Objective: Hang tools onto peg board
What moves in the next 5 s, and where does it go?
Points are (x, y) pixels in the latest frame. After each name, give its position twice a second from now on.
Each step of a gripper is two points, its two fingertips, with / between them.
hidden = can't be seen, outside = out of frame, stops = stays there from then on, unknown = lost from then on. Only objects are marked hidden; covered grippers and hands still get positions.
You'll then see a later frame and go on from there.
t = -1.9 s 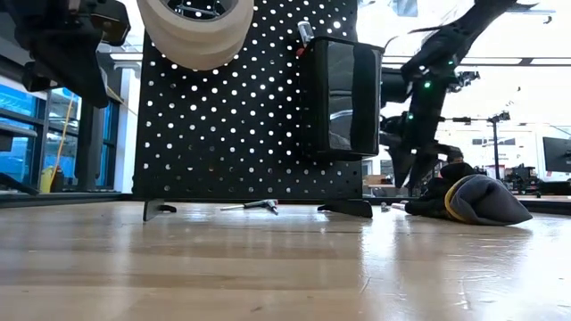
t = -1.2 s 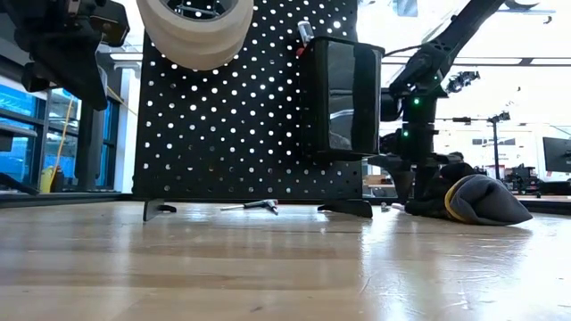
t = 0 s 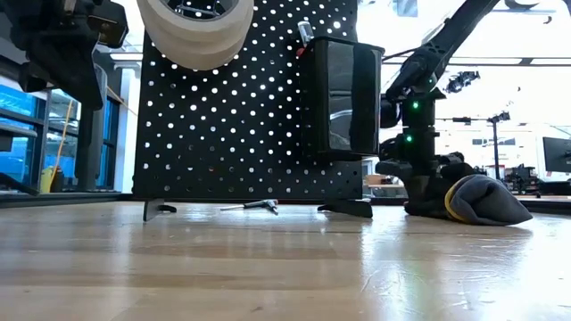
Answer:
light gray pen: (416, 200) (429, 133) hidden hidden hidden hidden hidden hidden hidden hidden hidden
left gripper: (96, 111)/(103, 106) (87, 101)/(94, 96) (84, 106)/(91, 101) (84, 107)/(90, 103) (83, 107)/(89, 103) (73, 110)/(80, 105) (69, 112)/(76, 108) (67, 114)/(74, 110) stops
right gripper: (413, 207)/(418, 209) (415, 130)/(420, 132) outside outside outside outside outside outside (372, 177)/(379, 179) (346, 185)/(354, 186) (346, 197)/(353, 199)

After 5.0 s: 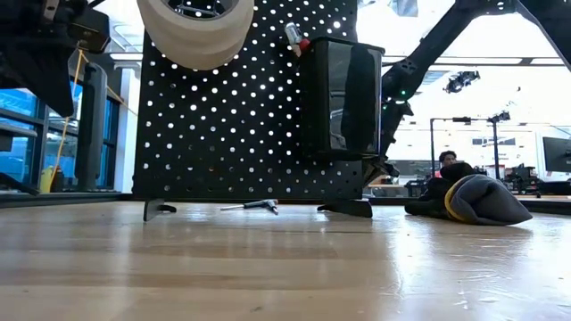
black and gray work gloves: (469, 200) (469, 200) (469, 200) (469, 200) (469, 200) (469, 200) (476, 200) (492, 200) (524, 198) (541, 196) (541, 196)
lilac pen: hidden (376, 207) (388, 208) (391, 208) hidden hidden (428, 211) stops
left gripper: (67, 118)/(74, 113) (73, 117)/(80, 113) (82, 115)/(89, 111) (85, 114)/(92, 110) (88, 114)/(95, 109) (91, 113)/(99, 109) (96, 114)/(103, 109) (102, 114)/(109, 109) stops
right gripper: (346, 197)/(353, 199) (361, 204)/(367, 205) (401, 205)/(407, 206) (390, 180)/(395, 181) (381, 185)/(386, 186) (375, 199)/(381, 200) (403, 202)/(410, 203) (448, 204)/(455, 206) (452, 185)/(459, 187) (426, 183)/(435, 184) (412, 196)/(423, 197)

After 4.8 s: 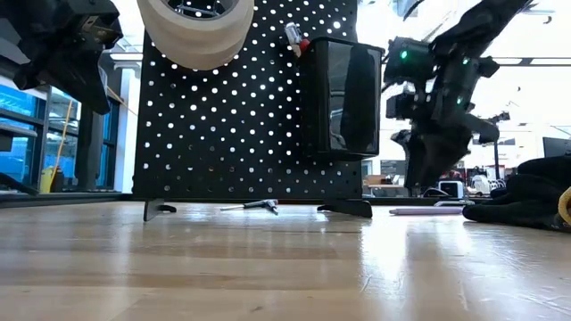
lilac pen: (428, 211) (426, 206) (423, 200) (418, 210) (418, 210) (427, 207) (437, 203) (452, 210) (455, 211) (449, 212) (452, 200)
right gripper: (409, 195)/(421, 196) (417, 198)/(426, 199) (426, 200)/(432, 202) (420, 173)/(425, 174) (407, 200)/(413, 202) (420, 207)/(426, 208) (440, 205)/(446, 206) (452, 168)/(458, 169) (454, 177)/(461, 178) (438, 207)/(448, 210) (431, 197)/(439, 200)

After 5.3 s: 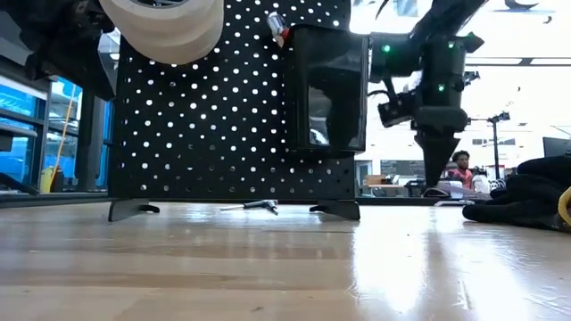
lilac pen: (455, 191) (478, 135) hidden hidden hidden hidden hidden hidden hidden hidden hidden
left gripper: (108, 102)/(115, 96) (103, 103)/(114, 98) (103, 103)/(114, 98) (103, 103)/(114, 98) (103, 103)/(114, 99) (103, 103)/(114, 99) (101, 104)/(111, 99) (100, 104)/(108, 99) (99, 104)/(106, 99) (94, 104)/(100, 100) (94, 104)/(100, 100)
right gripper: (428, 185)/(434, 187) (421, 111)/(427, 112) outside outside outside (435, 16)/(441, 19) (461, 90)/(467, 92) (486, 164)/(493, 166) (502, 209)/(509, 210) (488, 169)/(494, 170) (448, 41)/(453, 45)

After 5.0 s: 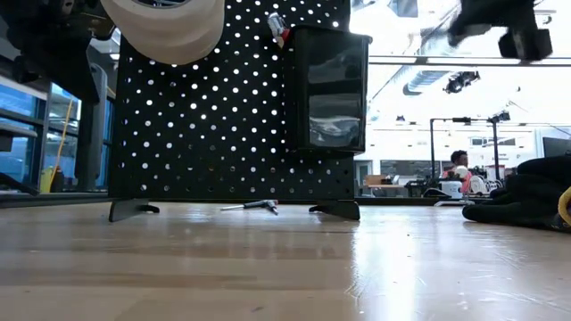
right gripper: (448, 41)/(453, 45) outside (323, 13)/(332, 17) (356, 25)/(368, 29) (477, 92)/(486, 95) (560, 176)/(569, 178) (550, 177)/(564, 180) (541, 174)/(553, 177) (523, 181)/(535, 184) (512, 200)/(526, 204) (522, 217)/(537, 222)

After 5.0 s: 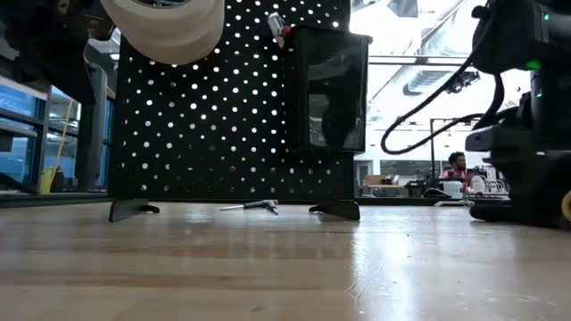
black and gray work gloves: (545, 196) (526, 132) hidden hidden (323, 6) (318, 10) (323, 11) (326, 11) (325, 12) (325, 12) (328, 16)
left gripper: (89, 106)/(95, 102) (89, 106)/(95, 102) (89, 106)/(95, 102) (89, 106)/(95, 102) (89, 106)/(95, 102) (88, 108)/(94, 104) (72, 115)/(79, 110) (65, 119)/(72, 115) (67, 120)/(74, 115) stops
right gripper: (522, 217)/(537, 222) (502, 157)/(513, 161) outside outside (302, 14)/(309, 18) (296, 18)/(305, 22) outside outside outside (303, 13)/(312, 18) (317, 21)/(326, 25)

